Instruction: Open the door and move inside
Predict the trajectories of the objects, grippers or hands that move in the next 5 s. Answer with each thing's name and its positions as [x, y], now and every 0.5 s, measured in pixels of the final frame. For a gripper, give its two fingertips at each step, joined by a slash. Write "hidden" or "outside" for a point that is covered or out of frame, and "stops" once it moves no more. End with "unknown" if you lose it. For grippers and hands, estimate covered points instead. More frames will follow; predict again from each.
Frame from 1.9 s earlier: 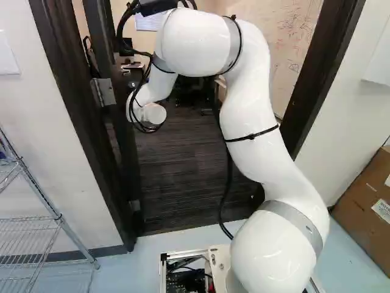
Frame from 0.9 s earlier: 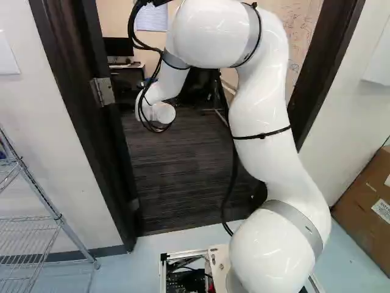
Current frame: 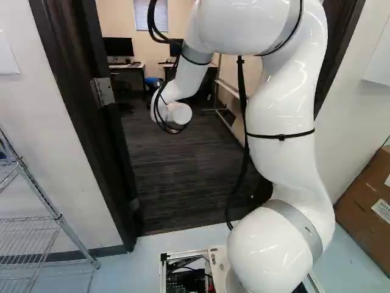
robot's right gripper: [153, 106]/[175, 105] [158, 107]/[180, 106] [163, 109]/[185, 106] [168, 111]/[189, 107] [174, 114]/[195, 108] [182, 115]/[203, 109] [191, 115]/[213, 110] [199, 114]/[221, 110] [199, 114]/[221, 110] [199, 117]/[222, 113] [200, 123]/[224, 120]

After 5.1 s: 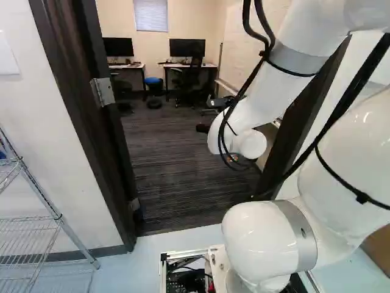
dark brown door: [99, 99] [99, 99] [99, 99] [99, 99] [97, 101] [91, 105] [86, 109] [73, 120] [58, 133] [41, 153] [28, 180]
robot's right gripper: [200, 124]/[225, 122] [201, 130]/[227, 129] [202, 133]/[228, 131] stops

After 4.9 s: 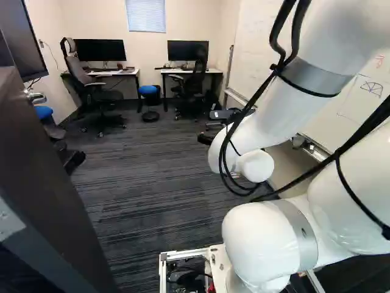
dark brown door: [29, 174] [24, 202] [19, 230] [15, 253] [12, 273] [5, 288] hidden hidden hidden hidden hidden

